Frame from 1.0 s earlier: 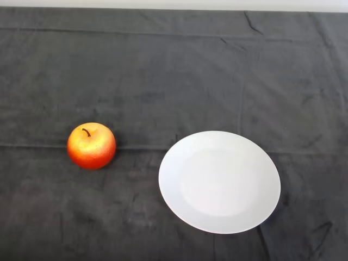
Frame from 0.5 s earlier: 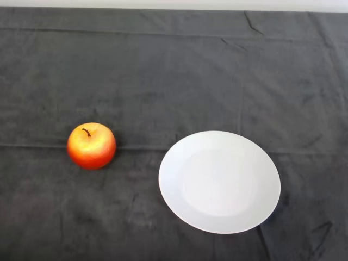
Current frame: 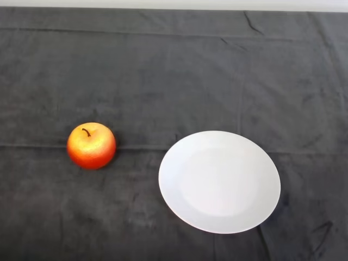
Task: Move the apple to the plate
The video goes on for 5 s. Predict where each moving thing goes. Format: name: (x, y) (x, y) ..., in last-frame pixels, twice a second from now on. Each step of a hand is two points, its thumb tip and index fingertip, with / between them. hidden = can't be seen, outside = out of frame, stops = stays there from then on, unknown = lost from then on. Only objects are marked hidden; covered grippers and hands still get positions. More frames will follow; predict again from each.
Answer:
red and yellow apple: (91, 146) (91, 146) (91, 146) (91, 146) (91, 146) (91, 146) (91, 146) (98, 145) (116, 114) (179, 111) (204, 150)
black robot hand: outside outside outside (46, 150)/(0, 57) (81, 167)/(32, 66) (102, 180)/(67, 78) (115, 178)/(107, 103) (121, 166)/(126, 119) (140, 139)/(144, 88) (198, 143)/(213, 88) (219, 184)/(242, 133)

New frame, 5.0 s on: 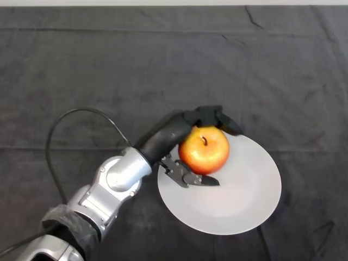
red and yellow apple: (204, 150) (213, 168) stops
black robot hand: (219, 184)/(242, 133) (224, 203)/(252, 156) (219, 213)/(246, 126) (197, 211)/(222, 107) (158, 179)/(171, 57) (95, 139)/(80, 2) (40, 139)/(0, 22) outside outside outside outside

